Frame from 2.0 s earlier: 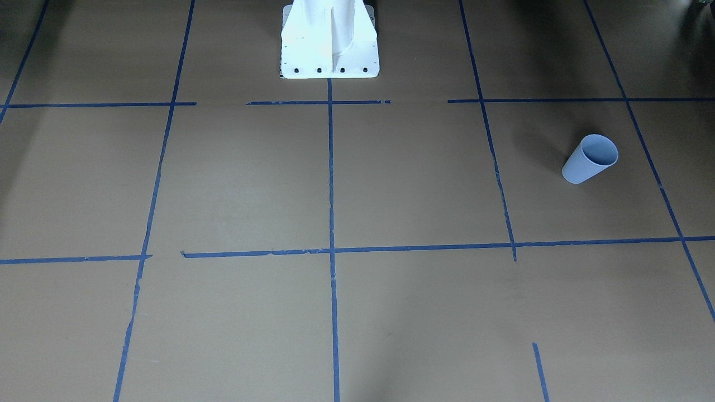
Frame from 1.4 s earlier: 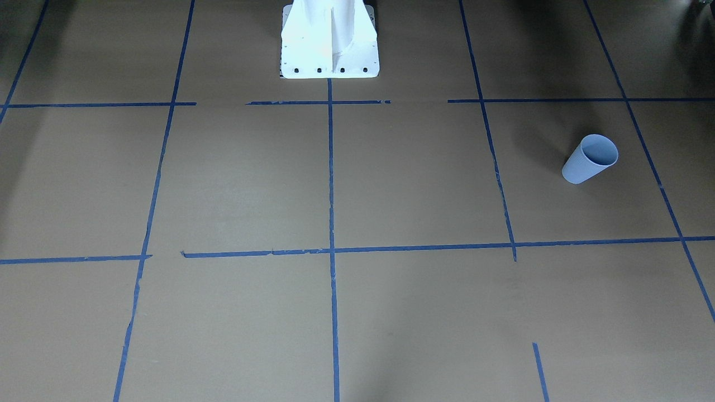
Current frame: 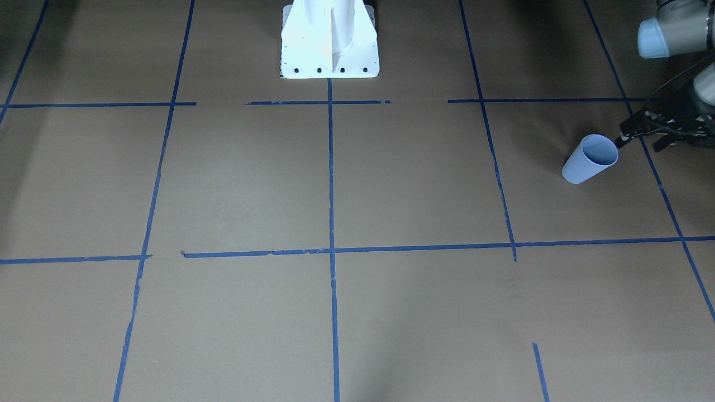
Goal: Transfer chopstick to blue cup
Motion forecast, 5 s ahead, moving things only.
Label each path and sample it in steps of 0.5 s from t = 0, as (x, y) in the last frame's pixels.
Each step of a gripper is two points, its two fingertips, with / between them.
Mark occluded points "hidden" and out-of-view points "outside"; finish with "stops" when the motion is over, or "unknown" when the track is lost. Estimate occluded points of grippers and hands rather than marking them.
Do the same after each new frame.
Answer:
blue cup: (589, 159) (590, 156) (591, 154) (550, 152) (465, 150) (380, 149) (355, 158) (332, 168) stops
robot's left gripper: (651, 149)/(616, 145) (626, 151)/(592, 148) (616, 155)/(595, 153) (597, 152)/(595, 152) (545, 134)/(544, 134) (397, 147)/(396, 147) (351, 167)/(349, 168) (349, 166)/(345, 167) (376, 162)/(340, 167) (431, 142)/(387, 146) (455, 139)/(409, 142)

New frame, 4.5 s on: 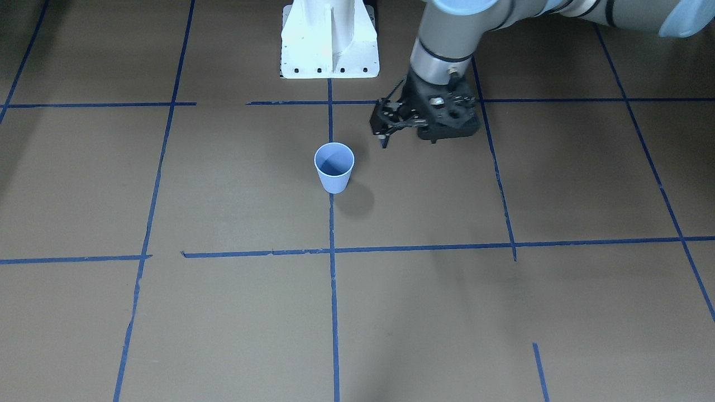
robot's left gripper: (429, 142)/(384, 146) (454, 139)/(409, 142) (455, 136)/(409, 139) (452, 134)/(407, 137) (451, 132)/(406, 134) (451, 130)/(405, 131) (450, 128)/(404, 129) stops

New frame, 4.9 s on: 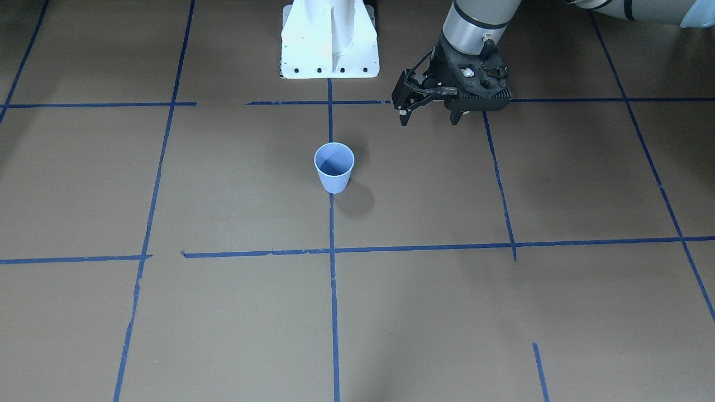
pink chopstick: hidden hidden hidden (3, 194) (143, 145) (239, 125) (312, 117) (323, 125) (333, 133) (337, 137) (337, 138)
robot's left gripper: (448, 124)/(403, 125) (449, 124)/(404, 124) (492, 134)/(446, 134) (593, 153)/(542, 149) (694, 162)/(639, 154) outside/(708, 165) outside stops
robot's right gripper: outside outside outside outside (127, 99)/(121, 98) (254, 94)/(249, 94) (315, 84)/(310, 84) (334, 92)/(330, 92) (339, 106)/(335, 105) (350, 109)/(321, 105) (289, 131)/(240, 125)

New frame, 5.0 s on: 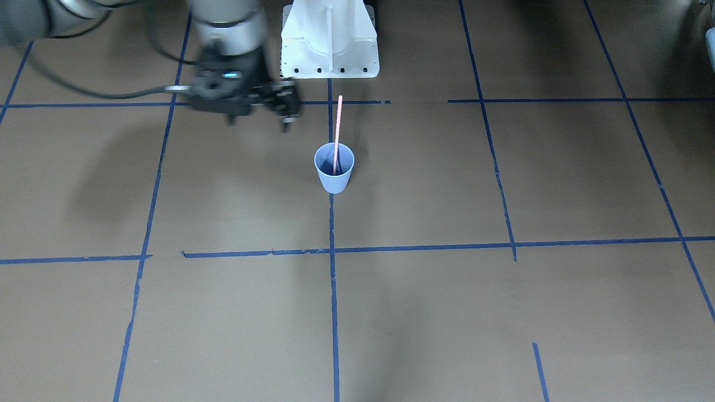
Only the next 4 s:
robot's right gripper: (278, 133)/(229, 127) (101, 159)/(41, 160) outside outside outside outside stops

